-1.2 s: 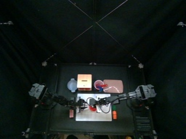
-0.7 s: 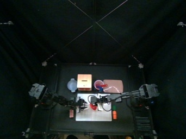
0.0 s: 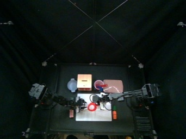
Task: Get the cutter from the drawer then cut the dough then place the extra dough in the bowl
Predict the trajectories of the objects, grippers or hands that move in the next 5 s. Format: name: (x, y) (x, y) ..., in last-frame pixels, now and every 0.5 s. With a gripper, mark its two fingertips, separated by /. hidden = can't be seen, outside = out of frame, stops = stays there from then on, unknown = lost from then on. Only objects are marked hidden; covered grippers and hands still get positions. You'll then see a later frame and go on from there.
round red cutter: (97, 104) (102, 102) stops
left gripper: (87, 103)/(87, 107) (88, 103)/(88, 107) (89, 104)/(89, 108) (88, 104)/(89, 108) (88, 103)/(89, 108) (88, 103)/(89, 107) (89, 103)/(89, 107) (91, 103)/(90, 107) (93, 103)/(92, 107) (92, 103)/(92, 106) (91, 101)/(91, 102)
right gripper: (97, 104)/(97, 102) (102, 102)/(102, 100) (102, 102)/(102, 100) (102, 102)/(102, 100) (102, 102)/(103, 100) (102, 102)/(103, 99) (102, 103)/(104, 98) stops

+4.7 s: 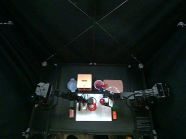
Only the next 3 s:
red dough: (92, 107) (91, 101) (76, 82) (70, 85) (72, 85) stops
left gripper: (92, 103)/(92, 105) (90, 98)/(90, 100) (75, 79)/(75, 80) (70, 82)/(71, 83) (72, 82)/(73, 85) (73, 83)/(75, 87) (75, 85)/(76, 91)
right gripper: (102, 104)/(104, 98) (102, 104)/(104, 98) (102, 104)/(104, 98) (102, 104)/(104, 98) (103, 105)/(104, 98) (99, 102)/(101, 94) (97, 96)/(98, 89)

